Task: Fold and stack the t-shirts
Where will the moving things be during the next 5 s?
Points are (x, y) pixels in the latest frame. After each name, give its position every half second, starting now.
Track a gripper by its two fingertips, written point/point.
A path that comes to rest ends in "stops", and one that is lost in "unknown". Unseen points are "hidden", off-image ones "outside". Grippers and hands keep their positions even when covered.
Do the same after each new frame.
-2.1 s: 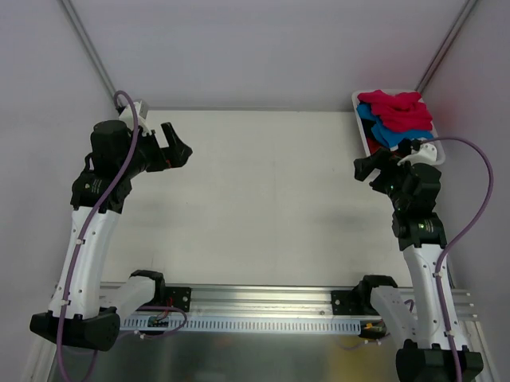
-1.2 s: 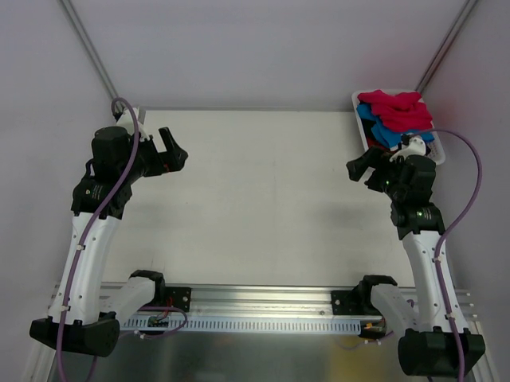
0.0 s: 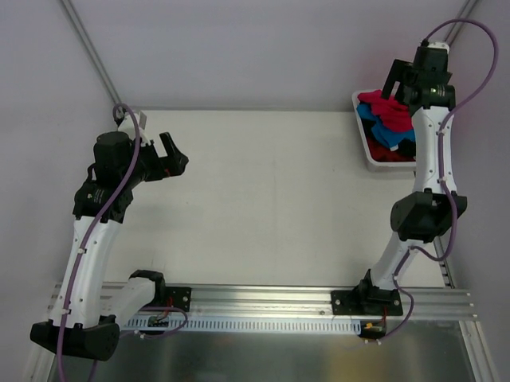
red t-shirt: (398, 110) (397, 109) (395, 108) (397, 104) (400, 100) (405, 91) (399, 100) (392, 103) (328, 143) (244, 196) (241, 202)
robot's left gripper: (157, 162)/(186, 158) (156, 175)/(185, 170) (155, 177)/(183, 167) (153, 174)/(182, 165) (158, 174)/(186, 166) (164, 171)/(191, 164) (165, 170)/(192, 163) (164, 169)/(191, 163) (147, 170)/(175, 160) (134, 174)/(163, 162) (144, 181)/(173, 173)
robot's right gripper: (391, 94)/(422, 102) (392, 105)/(421, 108) (386, 110)/(409, 111) (400, 106)/(401, 106) (419, 78)/(420, 78) (447, 40)/(448, 41) (427, 49)/(429, 49) (419, 51)/(420, 51) (285, 88)/(286, 87) (254, 162)/(255, 162) (238, 172)/(259, 160)

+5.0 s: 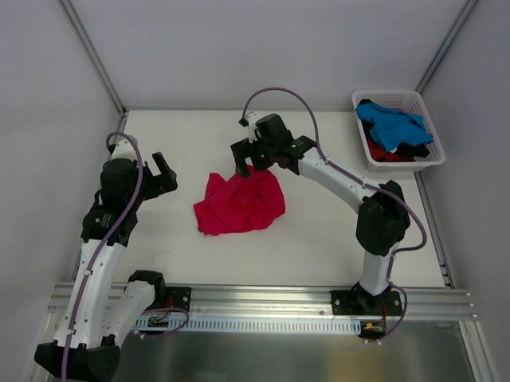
red t-shirt: (241, 202) (241, 202) (241, 202) (241, 202) (241, 203) (241, 203) (243, 202) (245, 199) (234, 182) (177, 145) (224, 192)
robot's left gripper: (144, 181)/(173, 173) (163, 186)/(188, 180) (147, 199)/(172, 183) (148, 224)/(167, 204) (152, 222)/(171, 205) (189, 208)/(207, 202) (199, 202)/(215, 197) (216, 216)/(224, 216) (218, 183)/(218, 183) (182, 120)/(183, 120) (297, 221)/(311, 239)
robot's right gripper: (238, 172)/(259, 160) (243, 169)/(266, 158) (224, 197)/(245, 178) (216, 218)/(229, 202) (236, 203)/(236, 203) (254, 169)/(254, 169) (274, 174)/(274, 174) (279, 166)/(279, 166) (272, 130)/(272, 130) (261, 72)/(261, 72) (271, 147)/(273, 146)

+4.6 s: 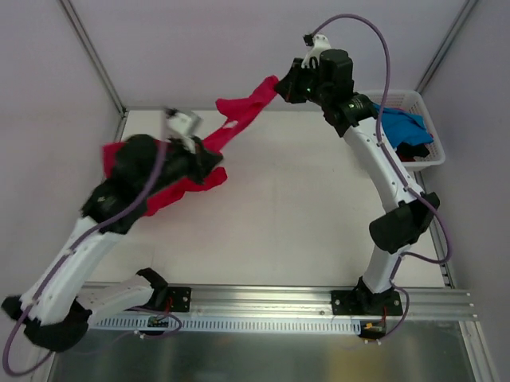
red t-shirt: (177, 157) (235, 200) (247, 208) (247, 208) (246, 208) (241, 197) (242, 197) (243, 198) (244, 199) (243, 201) (238, 212)
robot's left gripper: (224, 157)/(224, 157) (291, 211)/(312, 232) (212, 145)/(238, 140) (204, 179)/(224, 174) (211, 188)/(212, 188) (205, 204)/(206, 204) (175, 180)/(203, 170) (208, 158)/(231, 154) (197, 201)/(221, 194) (213, 220)/(221, 218) (186, 199)/(186, 199)
robot's right gripper: (276, 87)/(276, 87) (267, 149)/(281, 146) (303, 145)/(328, 141) (263, 199)/(286, 189) (279, 185)/(279, 185) (285, 135)/(285, 135) (269, 165)/(269, 165) (288, 162)/(288, 162) (303, 173)/(312, 172) (259, 154)/(278, 144) (293, 182)/(294, 182)

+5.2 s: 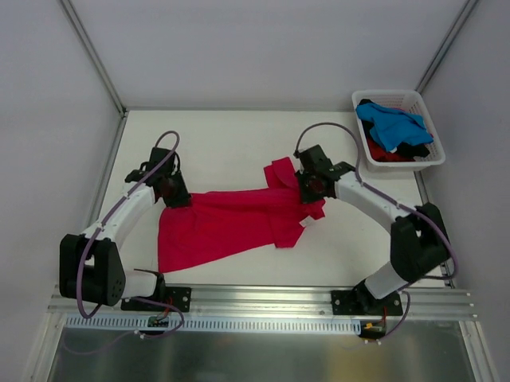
red t-shirt: (235, 218) (239, 225) (239, 225) (239, 225) (239, 225) (239, 225) (240, 224) (241, 224) (241, 224) (241, 208) (244, 205)
robot's left gripper: (189, 203)/(189, 203) (177, 218)/(203, 207) (175, 212)/(199, 202) (173, 223)/(198, 213) (174, 221)/(199, 211) (174, 222)/(198, 212) (202, 223)/(216, 221) (195, 223)/(213, 219) (194, 218)/(212, 213) (196, 178)/(197, 177) (211, 216)/(213, 216)
robot's right gripper: (304, 200)/(305, 200) (286, 165)/(311, 161) (276, 174)/(294, 168) (281, 168)/(290, 166) (276, 169)/(291, 168) (285, 169)/(285, 169) (288, 160)/(288, 160) (299, 168)/(299, 168) (307, 174)/(307, 174) (314, 166)/(314, 166) (315, 154)/(315, 154)

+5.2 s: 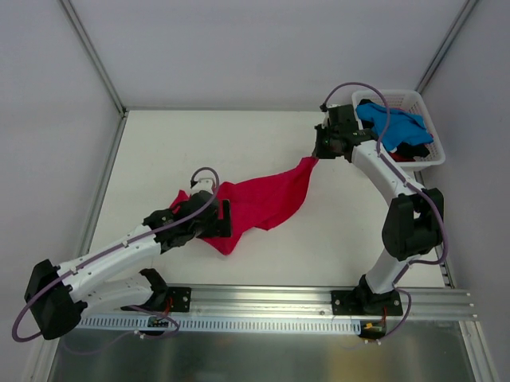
red t-shirt: (245, 205) (244, 207) (244, 207) (244, 207) (243, 206) (237, 168) (244, 128) (246, 119) (247, 121) (249, 126) (249, 126)
robot's left gripper: (202, 226)/(230, 226) (196, 194)/(222, 190) (203, 201)/(226, 198) (214, 200)/(223, 198) (210, 179)/(211, 179) (129, 82)/(130, 82) (82, 69)/(83, 68) (84, 65)/(85, 64) (74, 50)/(75, 49) (84, 66)/(85, 65) (84, 63)/(84, 62)
robot's right gripper: (315, 155)/(315, 155) (316, 162)/(316, 162) (316, 164)/(316, 164) (316, 165)/(316, 165) (316, 165)/(316, 165) (342, 82)/(342, 82) (386, 51)/(386, 51) (376, 40)/(376, 40) (405, 15)/(405, 15) (419, 36)/(419, 36) (424, 38)/(424, 38)

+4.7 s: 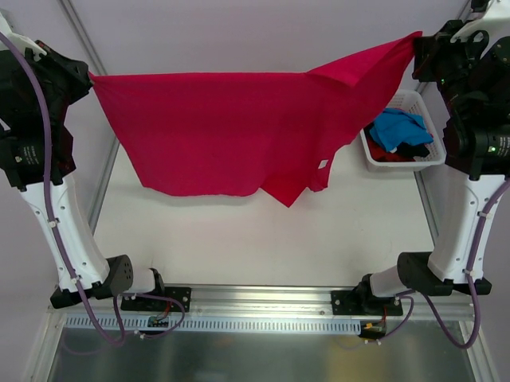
red t-shirt: (249, 125) (249, 127) (265, 133) (277, 207) (257, 207) (235, 190) (239, 171) (260, 152) (247, 201) (241, 229) (245, 221)
robot's left gripper: (81, 63)/(82, 62) (86, 65)/(87, 65) (69, 78)/(70, 77) (28, 135)/(30, 135) (103, 105)/(103, 104) (137, 137)/(138, 136) (138, 111)/(139, 110) (62, 100)/(63, 100) (2, 160)/(3, 159) (93, 133)/(94, 132) (135, 157)/(136, 156)
robot's right gripper: (422, 38)/(422, 38) (421, 43)/(421, 43) (465, 58)/(465, 58) outside (399, 82)/(399, 82) (332, 116)/(332, 116) (331, 97)/(331, 97) (407, 84)/(407, 84) (454, 114)/(454, 114) (368, 104)/(368, 104) (326, 128)/(326, 128)

